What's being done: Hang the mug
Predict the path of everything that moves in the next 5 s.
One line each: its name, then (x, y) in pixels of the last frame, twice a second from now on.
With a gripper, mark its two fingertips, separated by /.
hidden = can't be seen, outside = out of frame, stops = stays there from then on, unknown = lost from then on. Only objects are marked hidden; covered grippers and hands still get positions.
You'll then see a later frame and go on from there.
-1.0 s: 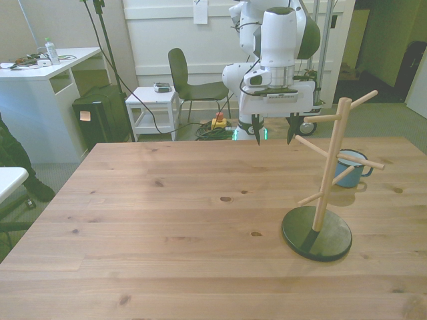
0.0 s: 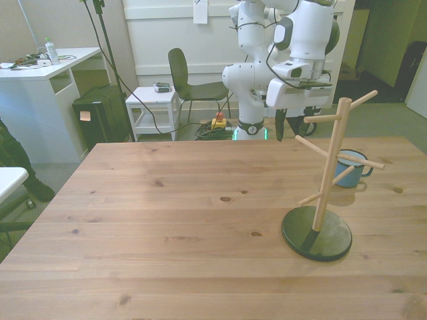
blue enamel mug: (351, 169) (351, 169) (351, 169) (351, 169) (351, 169) (351, 169) (349, 170) (348, 171) (351, 165) (355, 161) (358, 163)
robot gripper: (280, 141)/(309, 136) (306, 146)/(321, 141) (332, 150)/(334, 145) (348, 155)/(341, 150) (348, 160)/(342, 154) (348, 165)/(343, 159) (348, 166)/(344, 162) (349, 163)/(348, 162) (357, 156)/(358, 156) (364, 152)/(367, 152) (369, 154)/(371, 154)

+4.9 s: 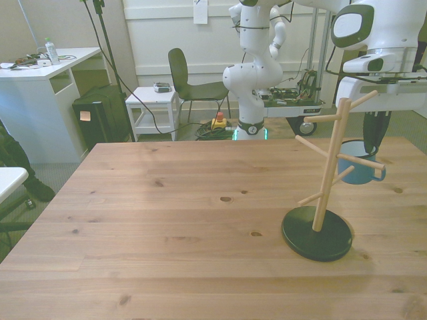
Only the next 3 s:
blue enamel mug: (358, 163) (358, 164) (351, 165) (342, 169) (336, 177) (329, 186) (325, 191)
robot gripper: (369, 154)/(372, 154) (368, 156)/(371, 156) (363, 157)/(366, 157) (355, 161)/(358, 161) (342, 159)/(352, 157) (328, 157)/(346, 153) (320, 156)/(343, 151)

